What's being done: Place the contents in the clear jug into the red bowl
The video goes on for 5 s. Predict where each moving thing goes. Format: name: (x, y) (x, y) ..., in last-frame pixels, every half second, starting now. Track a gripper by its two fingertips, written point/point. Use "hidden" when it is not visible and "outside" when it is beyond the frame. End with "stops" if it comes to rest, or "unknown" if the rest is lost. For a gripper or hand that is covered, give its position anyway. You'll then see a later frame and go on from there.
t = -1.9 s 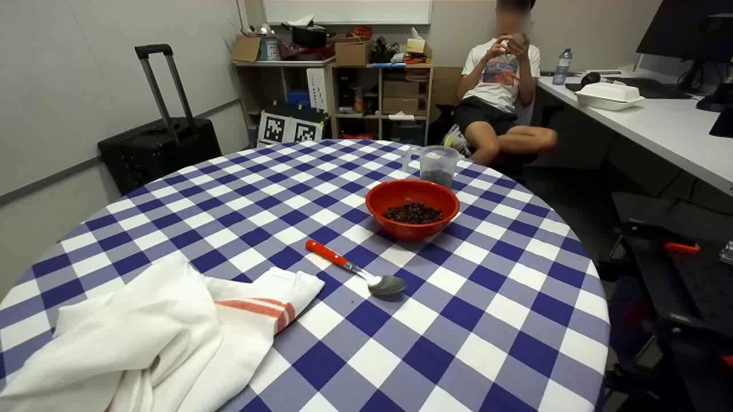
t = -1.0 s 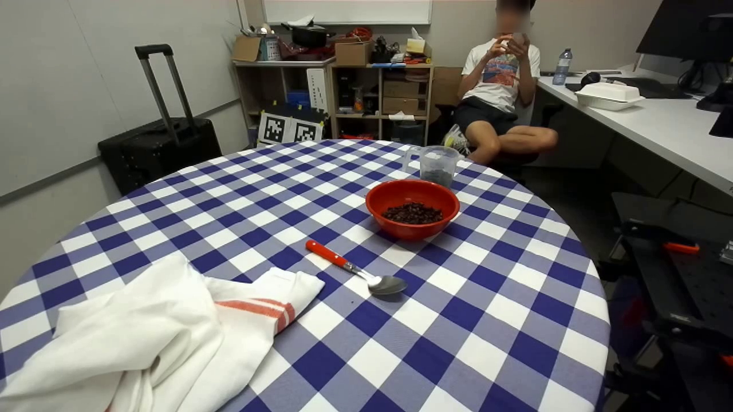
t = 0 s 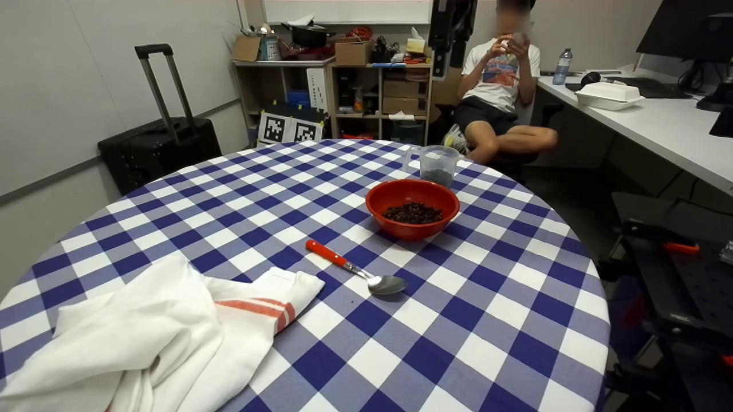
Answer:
gripper: (454, 68)/(438, 80) (432, 86)/(410, 100) (422, 95)/(400, 112) (432, 111)/(411, 127) (444, 127)/(424, 145) (438, 138)/(419, 157) (425, 136)/(407, 155) (417, 137)/(399, 155) (414, 138)/(396, 157) (416, 141)/(400, 158) (416, 151)/(410, 157)

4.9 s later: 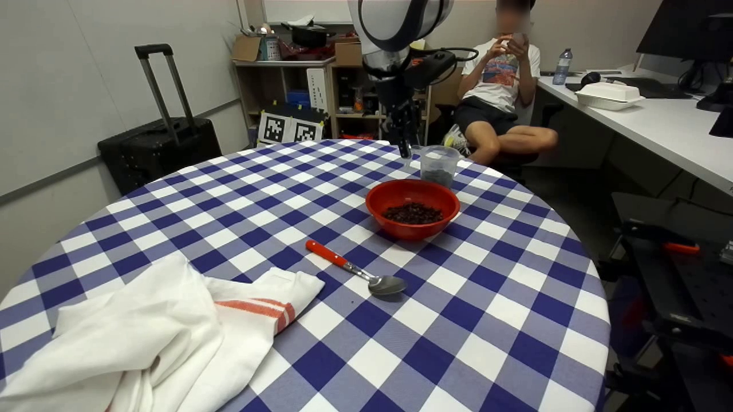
clear plastic jug: (436, 167) (438, 163) (441, 128) (472, 88) (520, 61) (514, 72) (501, 87) (476, 105) (473, 98) (470, 92) (455, 84)
gripper: (417, 149)/(408, 158) (414, 151)/(410, 156) (408, 117)/(406, 122) (427, 84)/(429, 83) (467, 64)/(477, 56) (487, 60)/(502, 45) (442, 93)/(455, 82) (426, 110)/(437, 99) (412, 109)/(422, 96) (419, 99)/(429, 83) (407, 84)/(416, 66)

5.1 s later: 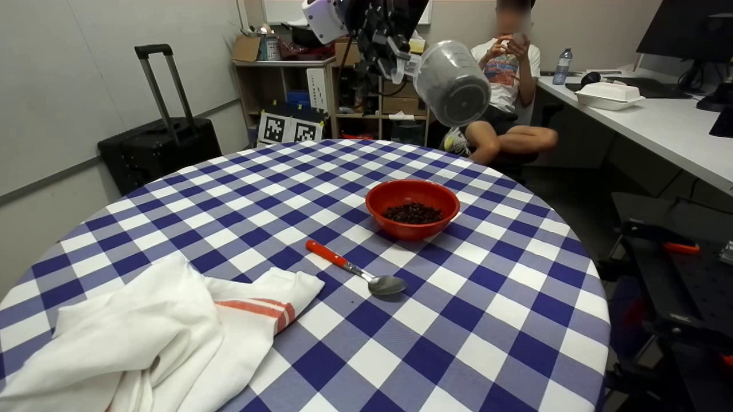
clear plastic jug: (450, 82) (435, 106) (445, 119) (449, 119) (443, 96) (444, 89) (450, 92) (450, 94) (447, 97) (443, 99) (438, 95)
gripper: (399, 82)/(407, 64) (386, 105)/(393, 90) (404, 121)/(411, 105) (401, 125)/(408, 109) (394, 83)/(402, 65) (395, 84)/(404, 67) (400, 86)/(409, 68) (399, 93)/(407, 74) (396, 99)/(405, 79) (390, 97)/(399, 78) (384, 95)/(392, 75)

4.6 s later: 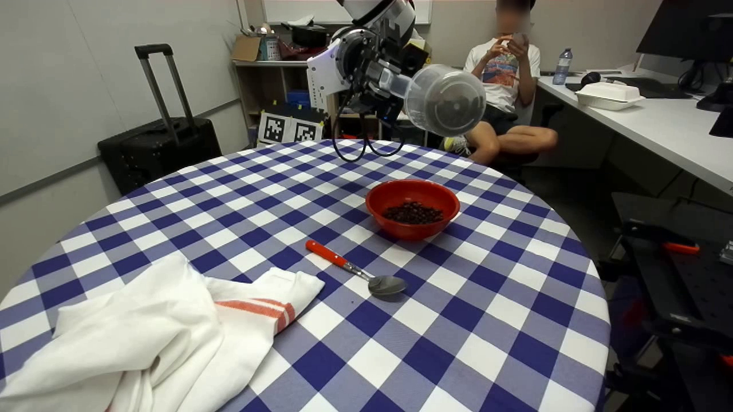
clear plastic jug: (442, 100) (437, 94) (433, 88) (428, 88) (427, 97) (426, 107) (404, 100) (402, 92) (407, 102) (430, 115) (453, 129)
gripper: (389, 97)/(397, 78) (383, 93)/(391, 73) (378, 86)/(387, 66) (375, 85)/(383, 66) (378, 101)/(384, 83) (377, 112)/(383, 94) (359, 98)/(364, 85) (367, 86)/(370, 79) (377, 91)/(379, 90) (405, 101)/(405, 105) (425, 116)/(423, 122)

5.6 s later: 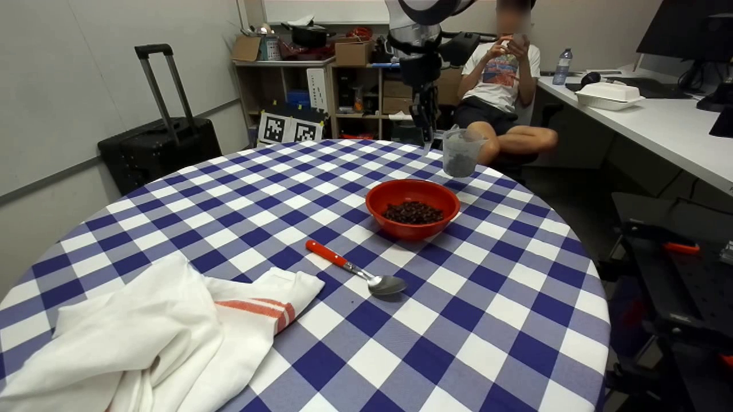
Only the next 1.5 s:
clear plastic jug: (460, 151) (461, 161) (457, 174) (457, 174)
gripper: (433, 137)/(430, 142) (435, 146)/(432, 150) (438, 152)/(432, 163) (425, 121)/(408, 130)

